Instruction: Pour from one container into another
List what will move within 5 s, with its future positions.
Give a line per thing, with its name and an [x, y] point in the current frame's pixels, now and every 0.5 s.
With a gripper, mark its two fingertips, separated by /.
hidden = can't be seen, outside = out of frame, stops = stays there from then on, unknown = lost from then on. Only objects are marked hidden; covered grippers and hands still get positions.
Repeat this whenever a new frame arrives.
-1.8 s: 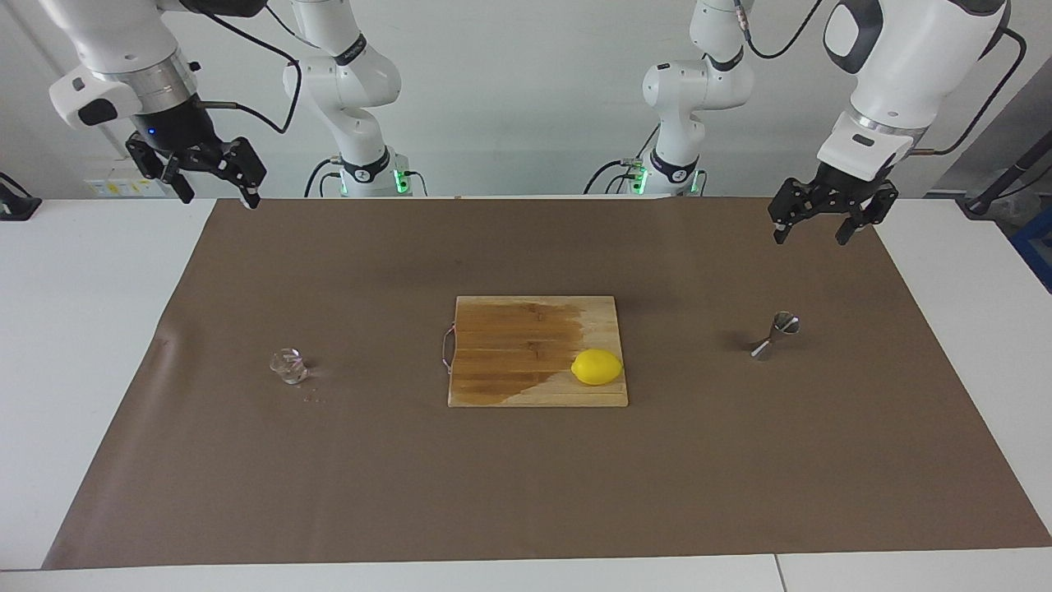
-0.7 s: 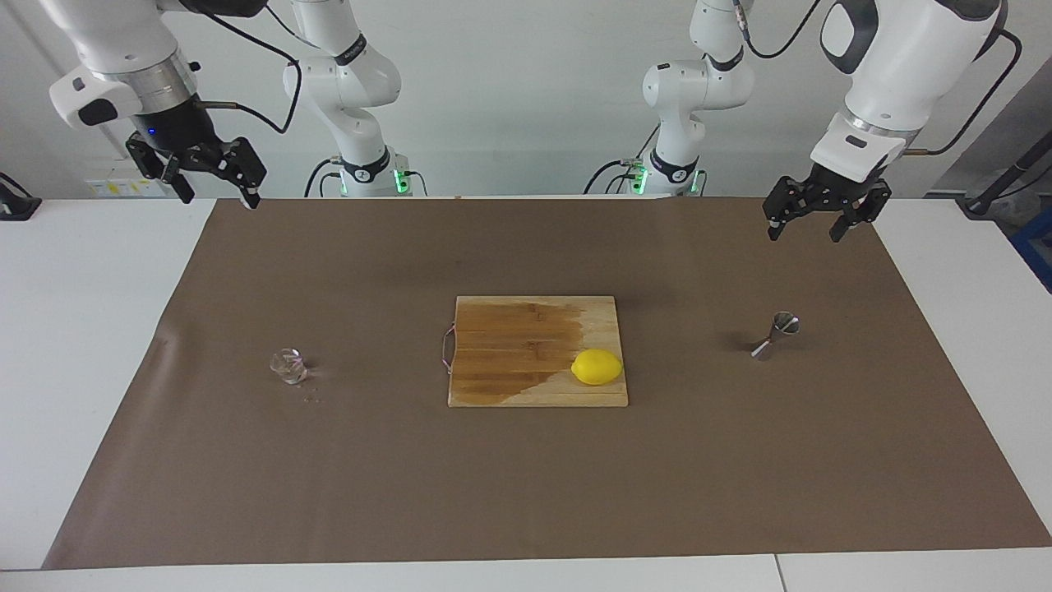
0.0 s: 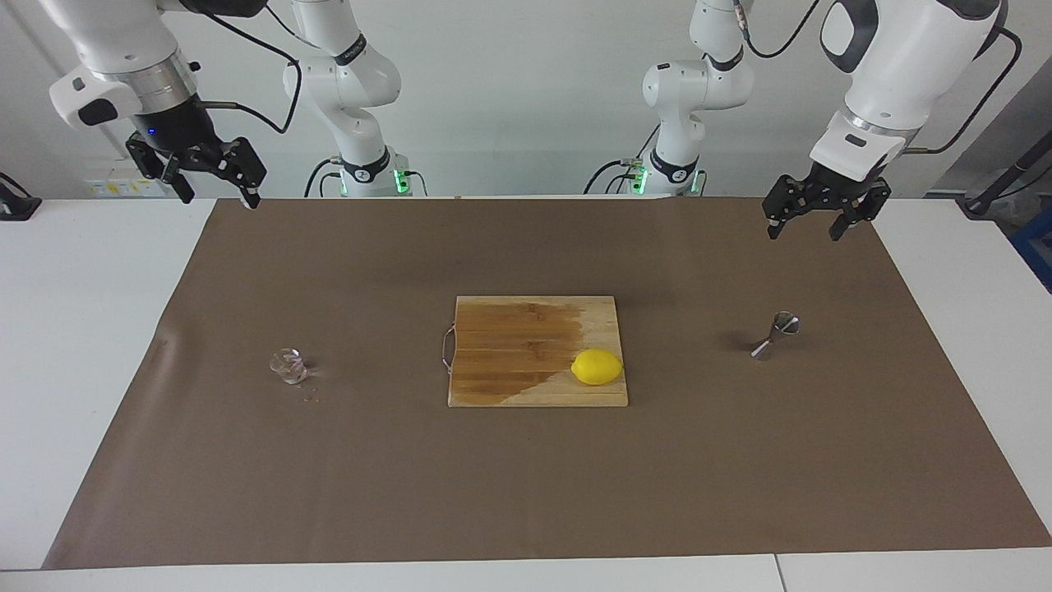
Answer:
robot's left gripper: [777, 234]/[834, 235] [772, 234]/[827, 235] [772, 246]/[816, 245] [773, 267]/[800, 252] [775, 279]/[792, 249] [804, 288]/[808, 255] [832, 302]/[822, 265] [820, 321]/[807, 281] [821, 329]/[806, 287] [815, 338]/[801, 295] [811, 343]/[797, 300]

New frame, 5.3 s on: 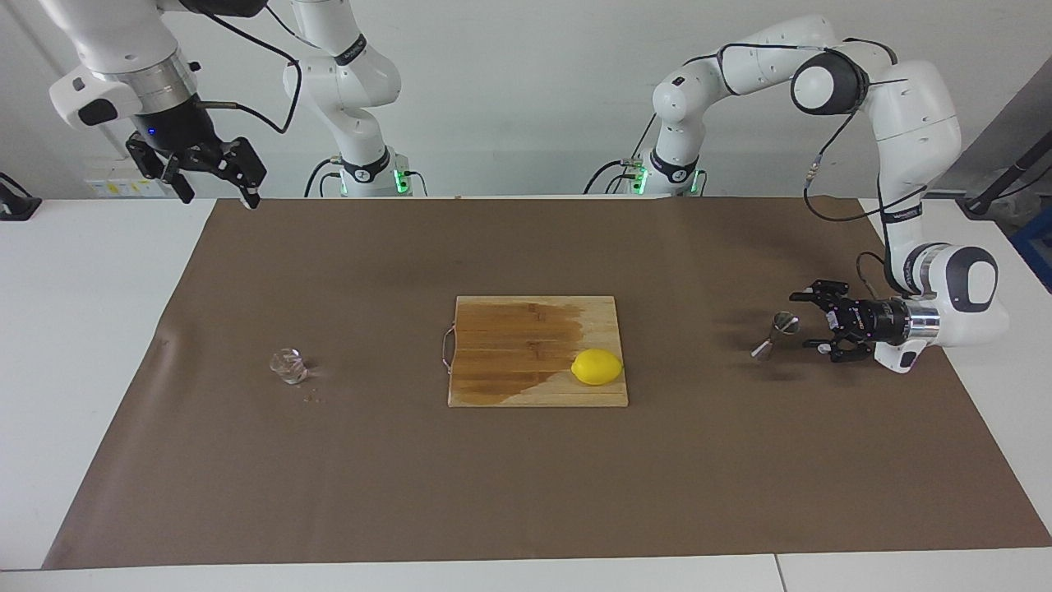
metal jigger: [774, 335] [774, 335] [774, 335] [774, 335] [774, 335] [774, 335] [774, 335] [774, 335] [774, 336] [774, 339] [742, 343]
robot's left gripper: [807, 342]/[794, 300] [801, 344]/[789, 301] [797, 345]/[786, 303] [798, 348]/[786, 306] [800, 350]/[787, 309] [795, 350]/[783, 308] [797, 350]/[783, 309] [796, 349]/[783, 310] [790, 344]/[781, 318] [789, 344]/[781, 322] [761, 346]/[754, 324]

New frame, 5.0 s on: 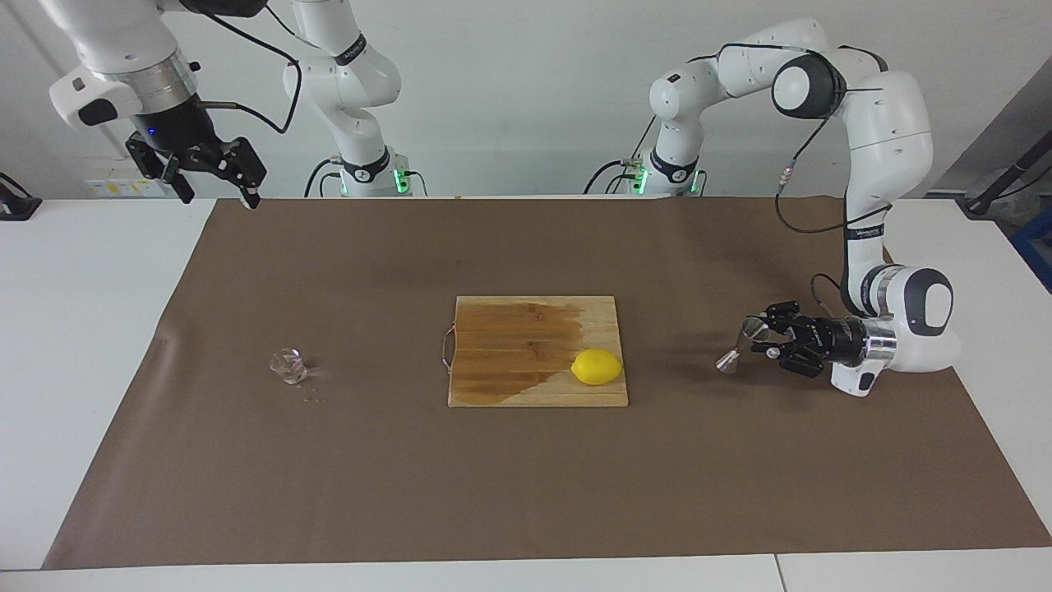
metal jigger: [740, 344] [650, 332] [550, 323] [517, 318] [519, 322] [523, 326] [523, 327] [516, 325] [504, 321] [488, 321] [487, 324]
robot's left gripper: [757, 346]/[750, 323] [661, 333]/[658, 310] [549, 322]/[551, 300] [511, 316]/[514, 296] [516, 319]/[518, 301] [519, 324]/[521, 305] [520, 325]/[521, 307] [513, 323]/[515, 305] [499, 318]/[502, 300] [482, 319]/[484, 300] [480, 321]/[482, 303]

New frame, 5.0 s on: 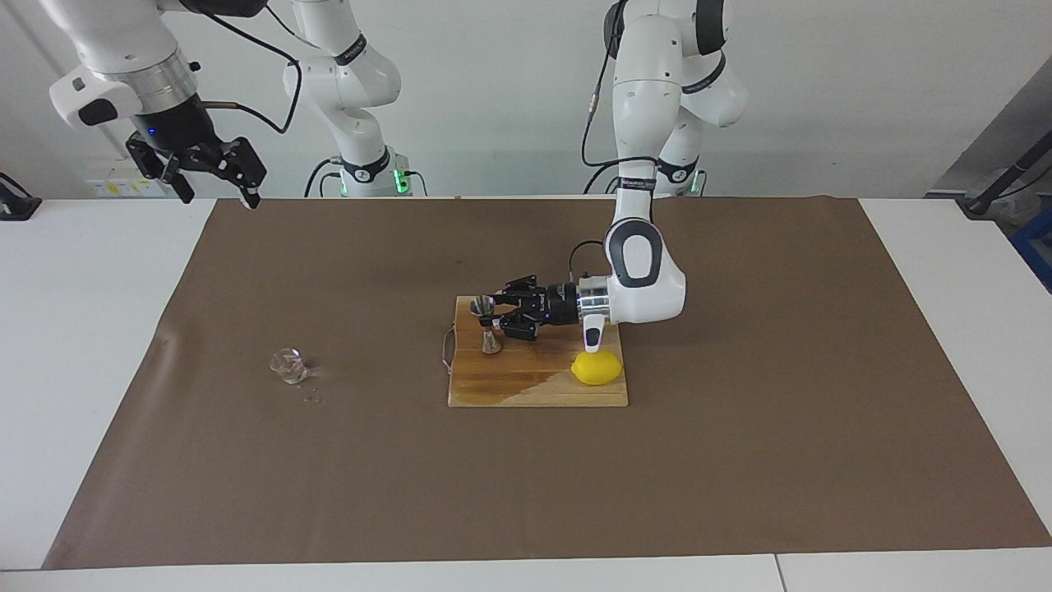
robot's left gripper: [480, 321]/[482, 302] [479, 322]/[481, 304] [483, 330]/[485, 303] [489, 335]/[491, 300] [554, 352]/[557, 318] [663, 329]/[683, 312] [736, 293]/[780, 290] [779, 239]/[835, 244] [770, 240]/[826, 246] [767, 241]/[821, 248] [776, 237]/[829, 242]
robot's right gripper: [191, 198]/[253, 203] [191, 198]/[253, 203] [191, 198]/[253, 203] [191, 198]/[253, 203] [191, 198]/[253, 203] [191, 198]/[253, 203] [191, 198]/[253, 203] [196, 216]/[261, 209] [213, 293]/[260, 258] [246, 365]/[277, 323] [274, 386]/[296, 343]

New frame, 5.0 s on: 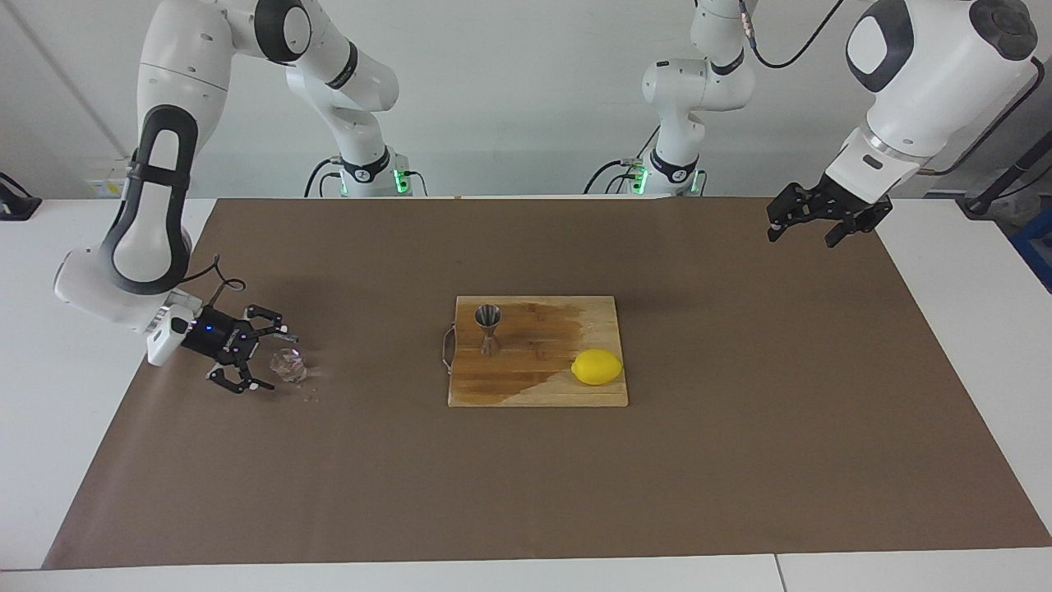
small clear glass: [289, 367] [289, 367] [289, 367] [291, 366] [294, 367] [311, 364] [377, 338] [410, 333] [429, 325] [445, 310] [455, 293]
robot's left gripper: [776, 237]/[829, 242] [785, 240]/[839, 242] [786, 241]/[839, 240] [768, 216]/[818, 214] stops
robot's right gripper: [275, 387]/[297, 344] [282, 387]/[302, 345] [284, 387]/[303, 346] [294, 380]/[304, 357] [299, 385]/[309, 362] [333, 372]/[343, 348] [382, 358]/[390, 334] [417, 351]/[424, 327] [439, 343]/[447, 319] [454, 318]/[460, 296] [450, 313]/[458, 291]

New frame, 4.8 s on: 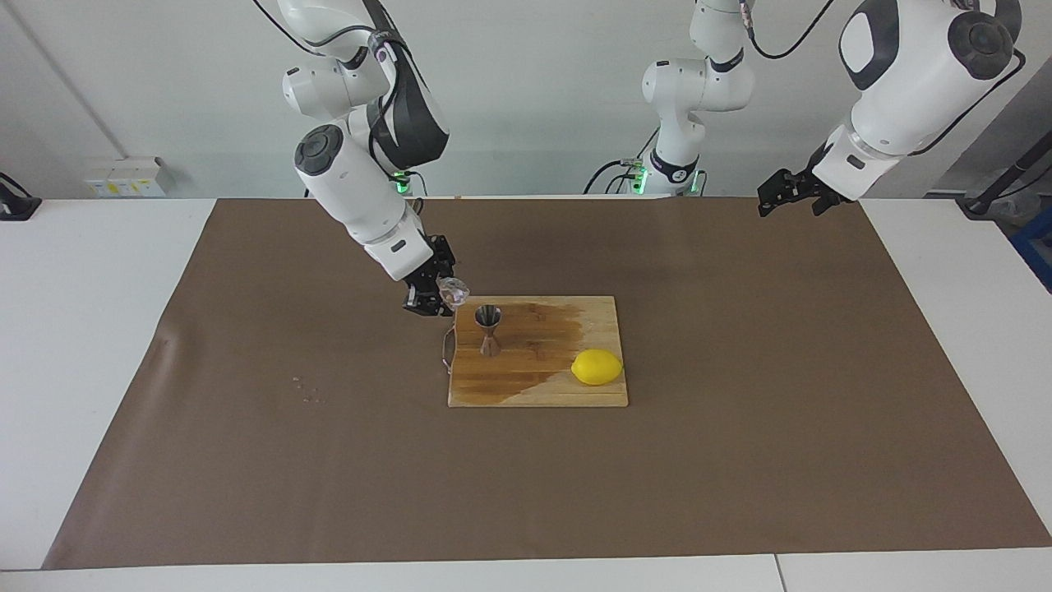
small clear glass: [454, 293] [458, 294] [464, 293] [470, 293] [472, 297] [470, 298] [477, 296] [478, 296] [479, 298] [474, 301] [473, 304]

